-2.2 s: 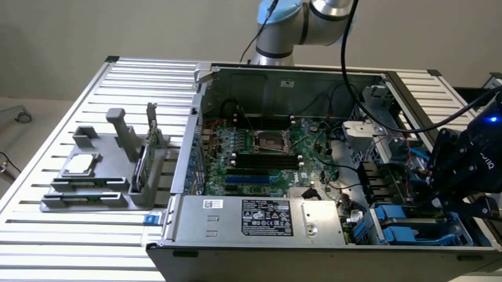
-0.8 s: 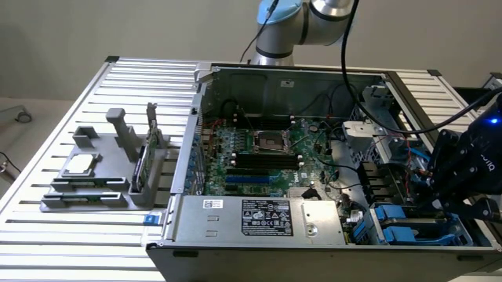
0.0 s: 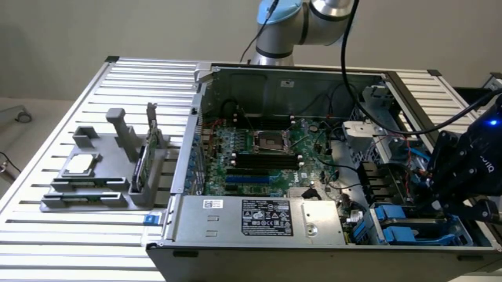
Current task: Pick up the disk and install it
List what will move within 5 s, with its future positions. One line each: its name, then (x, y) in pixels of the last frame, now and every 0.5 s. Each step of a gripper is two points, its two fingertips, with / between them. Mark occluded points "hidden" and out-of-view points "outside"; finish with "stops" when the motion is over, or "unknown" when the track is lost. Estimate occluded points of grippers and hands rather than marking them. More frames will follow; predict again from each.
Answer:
black drive cable connector: (420, 198) (420, 198) (421, 198) (421, 197) (422, 197) (422, 196) (422, 195) (423, 194) (423, 192) stops
gripper: (419, 211)/(418, 207) (419, 211)/(418, 207) (419, 211)/(418, 207) (421, 211)/(419, 207) (420, 212)/(419, 208) (419, 213)/(418, 208) (419, 213)/(418, 209) (420, 212)/(419, 207) (426, 215)/(420, 197) (429, 212)/(423, 194) (434, 208)/(428, 191)

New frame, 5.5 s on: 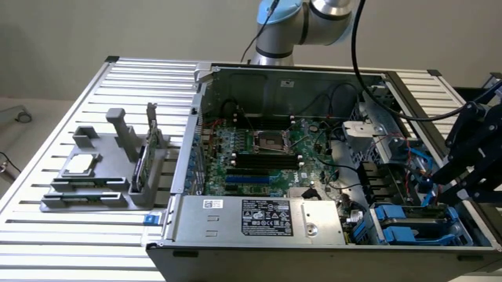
gripper: (440, 204)/(433, 186) (442, 202)/(434, 184) (436, 201)/(429, 183) (429, 197)/(423, 179) (427, 194)/(420, 177) (424, 196)/(418, 179) (423, 198)/(416, 181) (421, 199)/(415, 182) (420, 200)/(414, 182) (418, 194)/(416, 188) (417, 193)/(416, 189)

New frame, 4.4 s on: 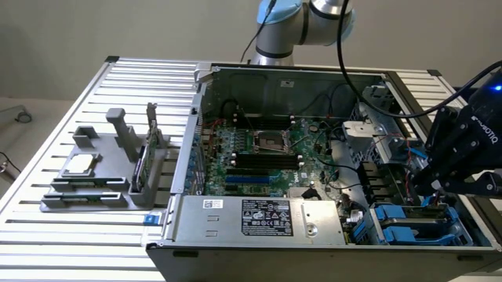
black drive cable connector: (417, 186) (416, 186) (415, 186) (414, 188) (413, 190) (413, 195) (413, 197) stops
gripper: (419, 196)/(415, 186) (417, 193)/(416, 189) (415, 194)/(413, 190) (413, 196)/(412, 192) (413, 198)/(412, 194) (414, 204)/(413, 200) stops

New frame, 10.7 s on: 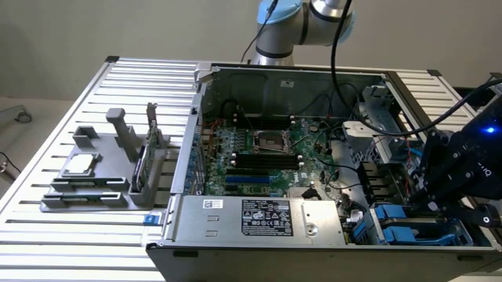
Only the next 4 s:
gripper: (415, 210)/(413, 206) (415, 211)/(413, 207) (414, 212)/(412, 208) (414, 213)/(411, 207) (420, 217)/(411, 199) (420, 217)/(409, 195) (411, 216)/(401, 195) (399, 210)/(394, 200) (394, 203)/(394, 203)

